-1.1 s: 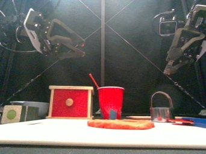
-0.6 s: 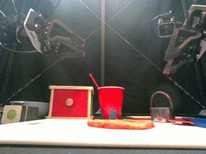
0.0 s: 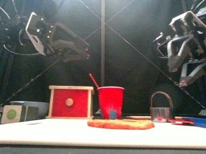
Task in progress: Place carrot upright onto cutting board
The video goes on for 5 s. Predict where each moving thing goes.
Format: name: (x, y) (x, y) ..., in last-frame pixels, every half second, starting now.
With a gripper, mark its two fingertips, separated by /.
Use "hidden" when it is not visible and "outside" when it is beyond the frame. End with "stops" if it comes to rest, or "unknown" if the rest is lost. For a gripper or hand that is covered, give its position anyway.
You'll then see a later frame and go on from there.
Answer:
orange toy carrot with green leaves: hidden hidden hidden hidden hidden (197, 102) (163, 88) (134, 78) (124, 85) (116, 93) (118, 96)
left gripper: (88, 46)/(89, 57) (89, 44)/(90, 55) (89, 44)/(90, 55) (89, 44)/(91, 54) (89, 44)/(91, 55) (90, 44)/(91, 55) (93, 43)/(93, 54) (95, 43)/(94, 53) (94, 45)/(93, 55) (94, 47)/(93, 57) (94, 47)/(93, 57)
right gripper: (171, 71)/(181, 85) outside outside outside outside outside outside (126, 72)/(142, 73) (115, 79)/(131, 81) (107, 89)/(122, 90) (109, 95)/(125, 95)

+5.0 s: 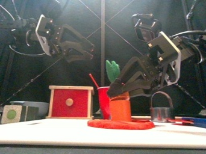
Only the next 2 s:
left gripper: (94, 47)/(93, 57) (94, 48)/(92, 58) (92, 50)/(91, 60) (91, 52)/(90, 61) (90, 53)/(89, 62)
right gripper: (109, 95)/(125, 95) (110, 91)/(128, 92) (132, 78)/(143, 85) (153, 65)/(158, 78) (166, 58)/(167, 73)

